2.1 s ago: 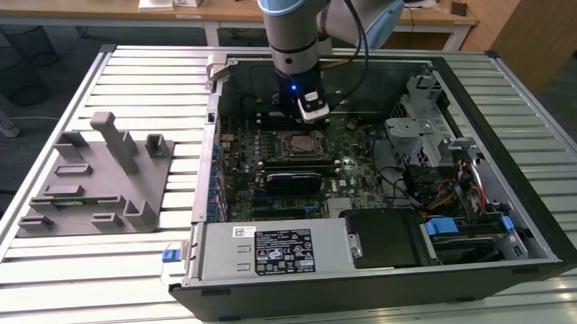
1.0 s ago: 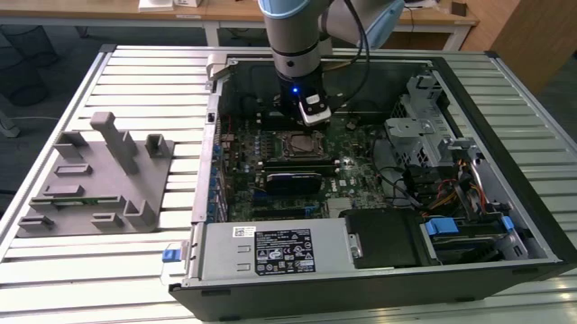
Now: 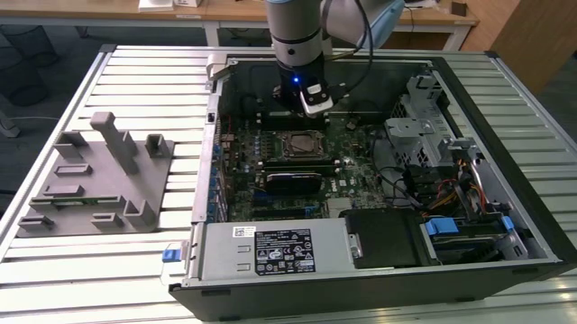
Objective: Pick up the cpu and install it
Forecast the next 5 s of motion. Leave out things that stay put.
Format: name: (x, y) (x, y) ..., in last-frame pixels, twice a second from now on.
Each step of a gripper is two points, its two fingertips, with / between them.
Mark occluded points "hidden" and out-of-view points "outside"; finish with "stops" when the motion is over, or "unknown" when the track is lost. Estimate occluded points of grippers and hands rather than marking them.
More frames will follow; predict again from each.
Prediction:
gripper: (309, 126)/(309, 126) (309, 124)/(309, 124) (309, 124)/(308, 124) (308, 127)/(308, 127) (308, 129)/(308, 129) (309, 131)/(308, 131) (307, 134)/(307, 134) (306, 137)/(306, 137) (305, 140)/(305, 140) stops

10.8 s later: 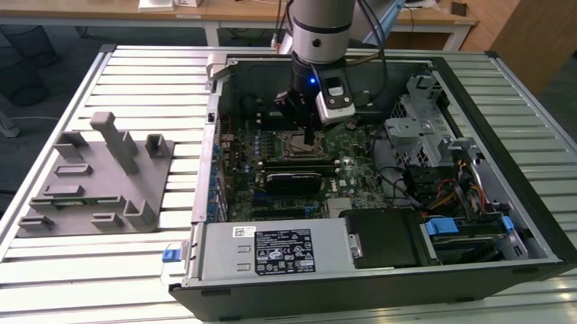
gripper: (309, 146)/(308, 146) (309, 149)/(309, 149) (309, 150)/(309, 150) (309, 151)/(309, 151) (309, 151)/(309, 151) (308, 154)/(308, 154) (303, 155)/(303, 155) (298, 156)/(297, 156) stops

